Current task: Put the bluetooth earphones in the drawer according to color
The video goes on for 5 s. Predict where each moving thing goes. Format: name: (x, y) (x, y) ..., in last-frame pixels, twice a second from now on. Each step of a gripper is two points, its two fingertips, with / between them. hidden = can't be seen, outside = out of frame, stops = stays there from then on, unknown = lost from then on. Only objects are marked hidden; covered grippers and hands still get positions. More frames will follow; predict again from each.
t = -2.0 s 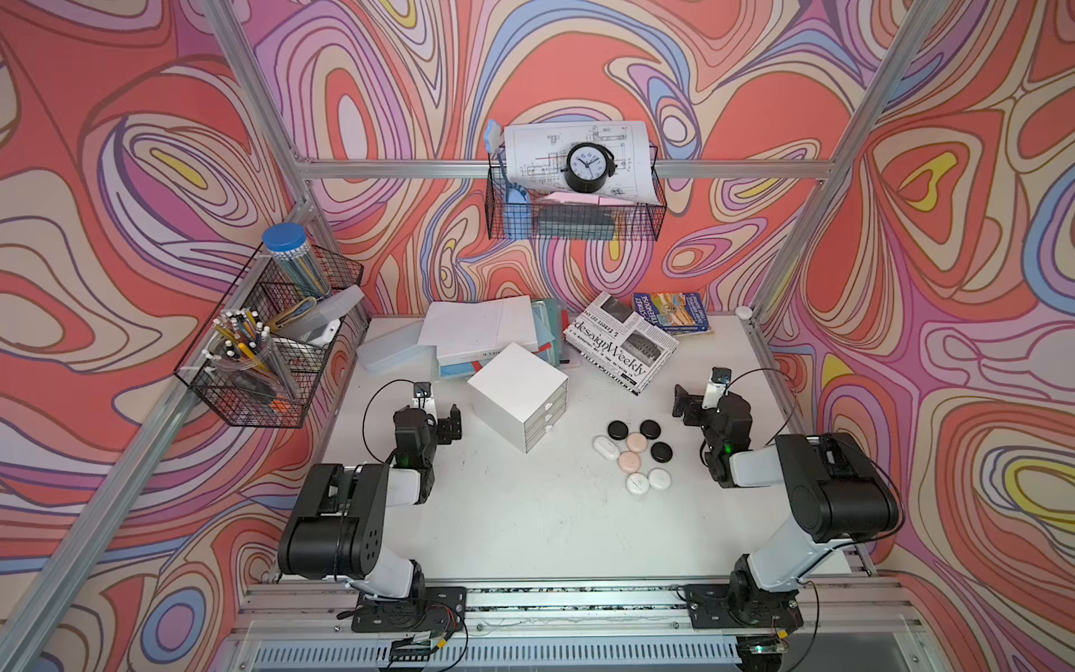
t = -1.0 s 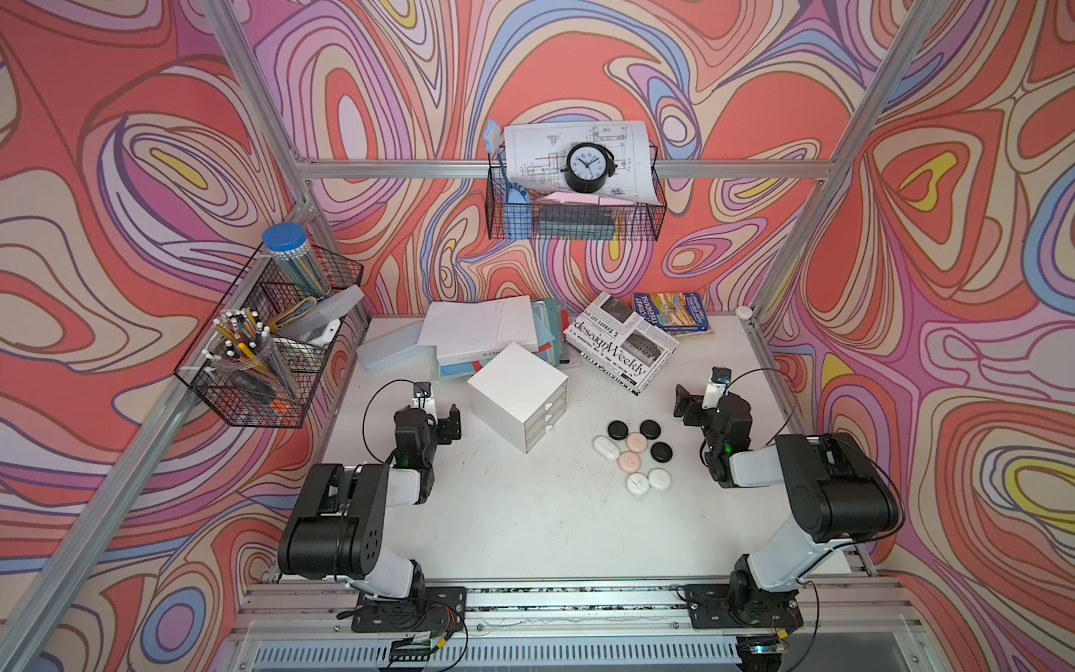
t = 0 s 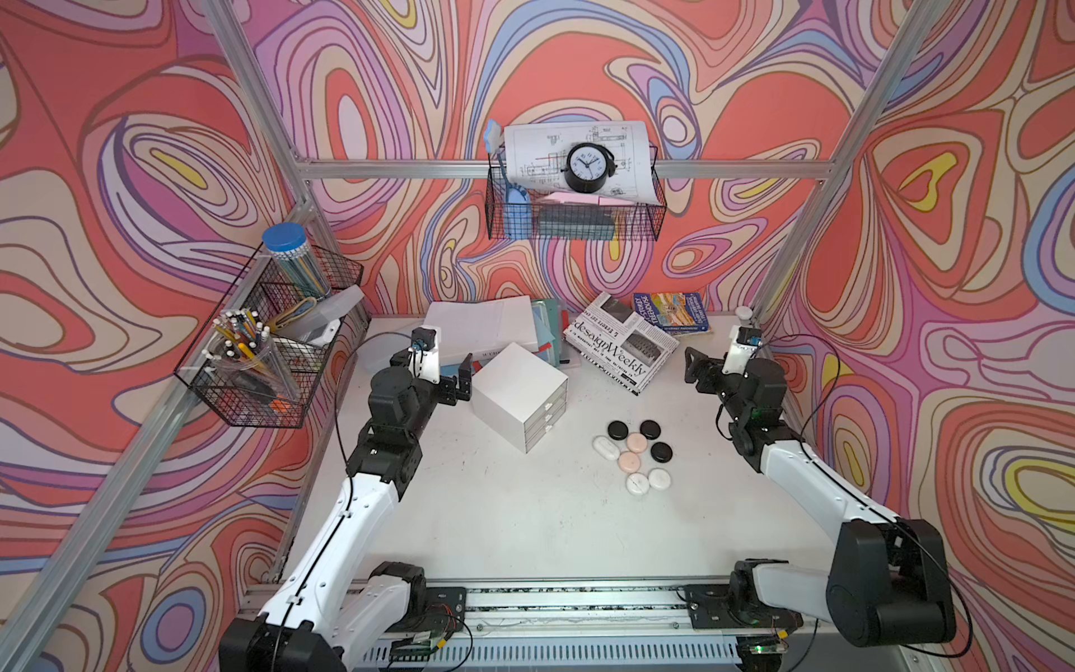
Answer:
left gripper: (467, 354)/(467, 365) (497, 377)/(495, 386) (526, 400)/(524, 407) (549, 418)/(545, 424) stops
right gripper: (687, 375)/(689, 348) (666, 390)/(663, 363) (646, 404)/(637, 379) (627, 417)/(615, 393) (607, 421)/(595, 399) (575, 420)/(564, 403) (564, 415)/(556, 398) (561, 415)/(553, 400) (559, 413)/(551, 400) stops

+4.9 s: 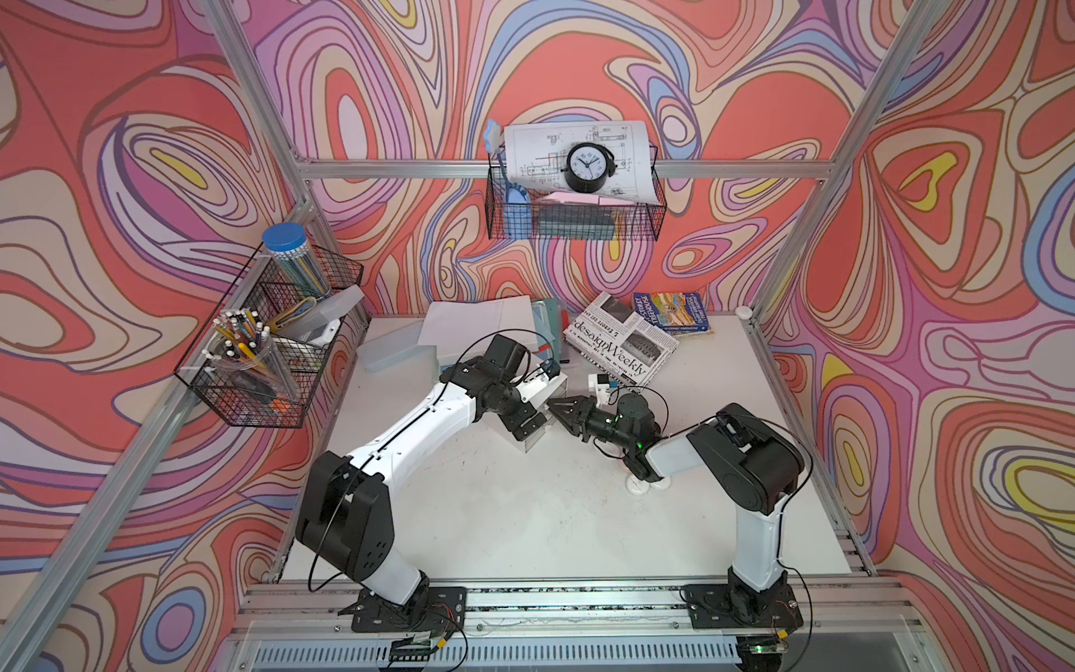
clear plastic drawer: (519, 390) (519, 390) (519, 390) (522, 392) (528, 397) (532, 401) (536, 404) (540, 408) stops
right gripper: (553, 410)/(548, 402) (550, 408)/(548, 402) (548, 407)/(548, 402) (552, 409)/(552, 404) (557, 414)/(557, 409) (561, 418)/(561, 413) (565, 422)/(565, 417) (569, 426)/(569, 421) (571, 428)/(571, 423) (573, 430)/(573, 425) (576, 425)/(583, 417)

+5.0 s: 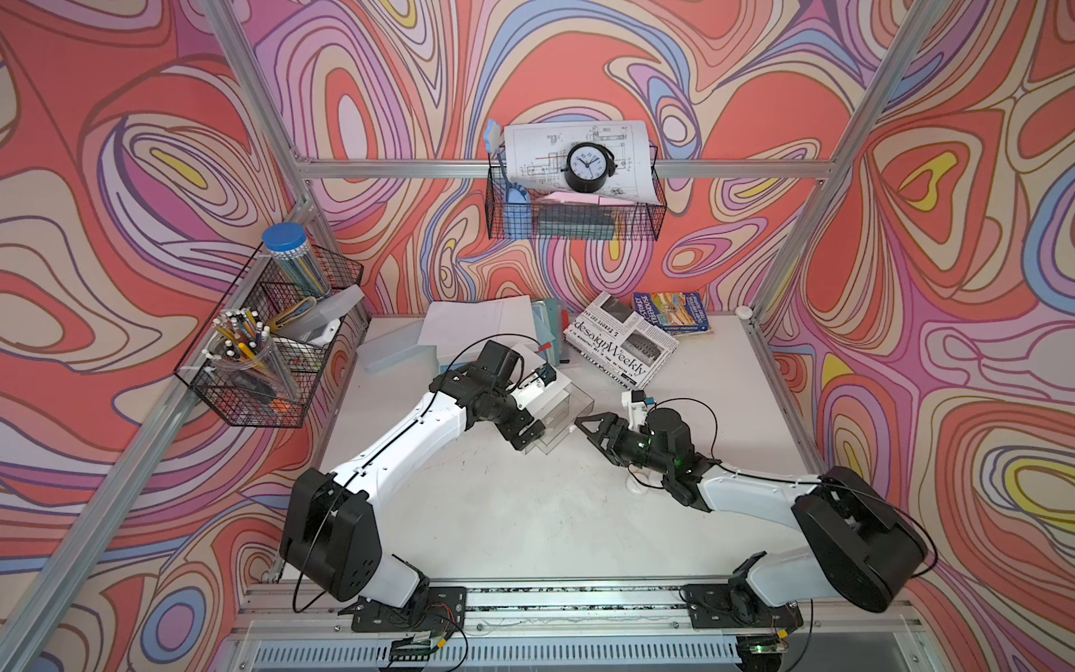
black round earphone case: hidden (660, 452) (660, 452) (660, 452) (660, 452) (660, 452) (660, 452) (662, 446) (658, 421) (631, 384) (592, 380)
left gripper: (543, 425)/(539, 432) (537, 412)/(534, 418) (560, 417)/(556, 424) (580, 431)/(577, 438) (598, 459)/(595, 465) (601, 459)/(598, 465) (598, 460)/(595, 467) (596, 460)/(592, 467) (583, 445)/(579, 452) (561, 420)/(558, 427) (551, 412)/(548, 419)
right gripper: (576, 425)/(583, 417) (611, 405)/(615, 388) (631, 423)/(640, 405) (645, 437)/(658, 423) (648, 449)/(669, 444) (650, 452)/(670, 449) (650, 454)/(670, 449) (652, 448)/(670, 441) (648, 424)/(663, 414) (622, 388)/(633, 375) (585, 385)/(594, 372)

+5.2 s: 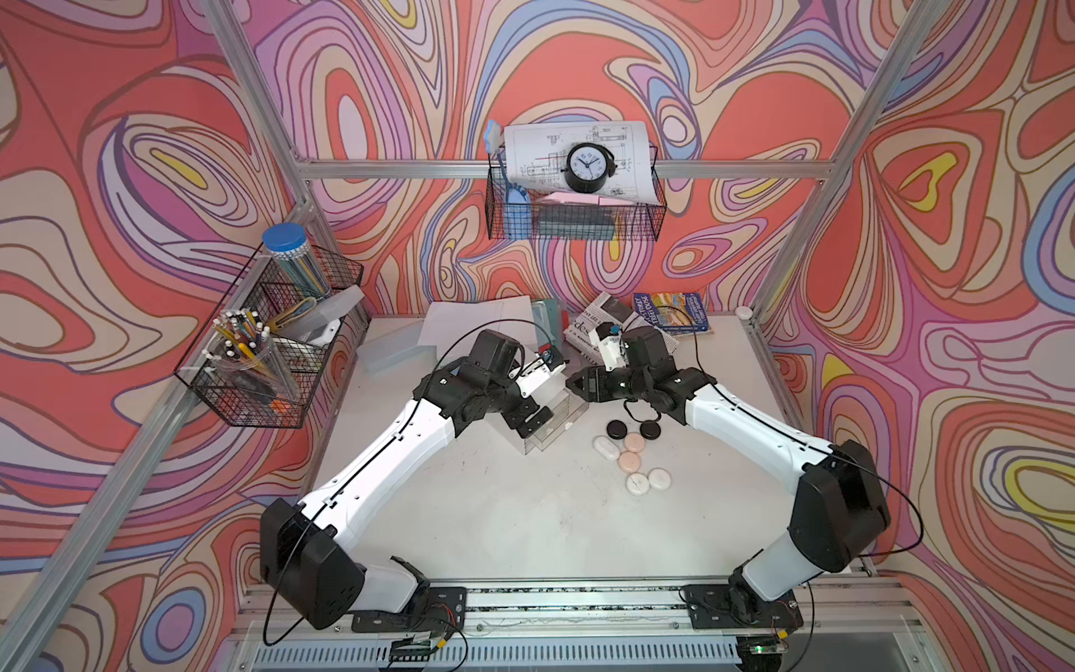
black round earphone case: (576, 385) (570, 390) (565, 395) (562, 396) (561, 407) (562, 413) hidden hidden hidden hidden hidden
left gripper: (549, 412)/(546, 418) (546, 414)/(542, 420) (542, 416)/(539, 423) (541, 417)/(537, 423) (541, 417)/(537, 423) (543, 417)/(539, 423) (552, 422)/(548, 429) (564, 432)/(560, 439) (576, 442)/(573, 449) stops
right gripper: (569, 390)/(578, 376) (564, 395)/(572, 381) (558, 400)/(567, 386) (555, 402)/(563, 388) (554, 404)/(563, 387) (564, 403)/(572, 383) (587, 407)/(596, 391) (612, 417)/(627, 407) (638, 427)/(658, 423) stops

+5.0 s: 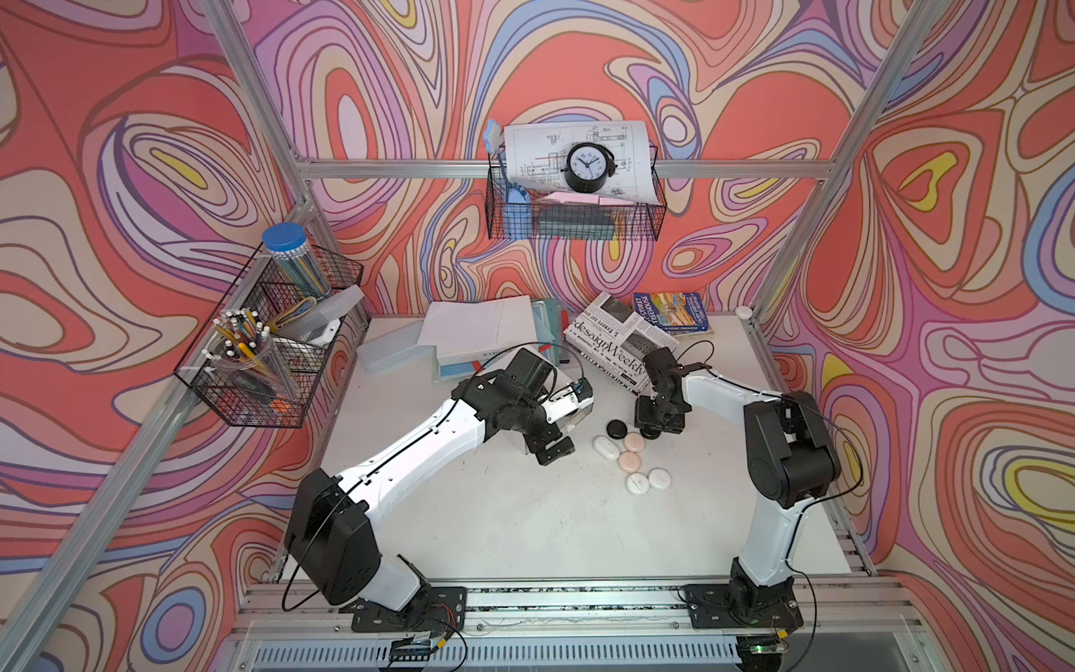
black round earphone case: (650, 428) (650, 428) (652, 432) (628, 370) (589, 383) (563, 396) (558, 405) (553, 413) (544, 420) (542, 425) hidden
left gripper: (573, 442)/(569, 449) (571, 442)/(568, 449) (569, 442)/(566, 449) (554, 423)/(551, 430) (545, 419)/(541, 426) (540, 417)/(537, 424) (541, 418)/(537, 425) (541, 418)/(537, 425) (541, 418)/(537, 425) (545, 422)/(541, 429) (557, 433)/(553, 440)
right gripper: (640, 430)/(660, 427) (642, 432)/(660, 427) (643, 435)/(662, 428) (620, 375)/(632, 361) (582, 388)/(593, 375) (556, 402)/(565, 388) (552, 410)/(560, 396) (552, 414)/(558, 397) (552, 413)/(558, 394) (571, 395)/(579, 377) (598, 389)/(608, 371)

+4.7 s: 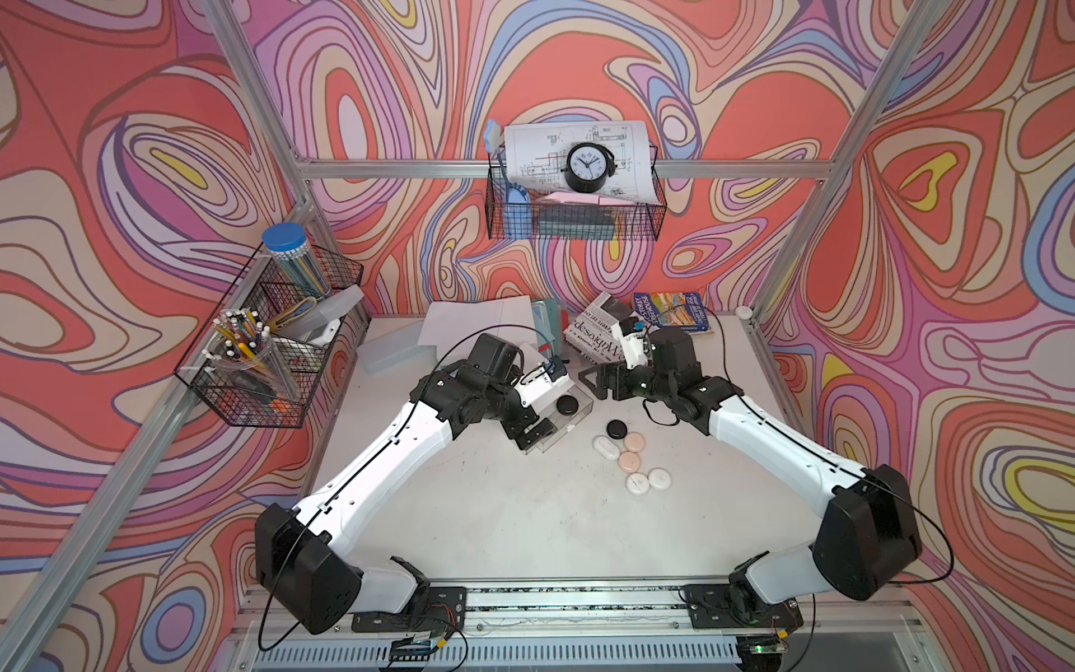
black round earphone case: (616, 428) (616, 428) (616, 428) (616, 428) (616, 428) (620, 426) (621, 395) (592, 384) (564, 395) (553, 402) (550, 407)
left gripper: (548, 425)/(544, 432) (563, 438)/(559, 445) (566, 447)/(563, 454) (564, 447)/(561, 454) (563, 446)/(559, 453) (562, 445)/(558, 452) (552, 436)/(549, 443) (539, 425)/(536, 432) stops
right gripper: (584, 385)/(593, 366) (606, 391)/(618, 375) (611, 415)/(627, 400) (607, 425)/(625, 415) (606, 432)/(626, 424) (612, 430)/(631, 423) (614, 400)/(627, 388) (585, 390)/(594, 374) (557, 402)/(566, 385) (546, 408)/(554, 391) (544, 415)/(551, 396)

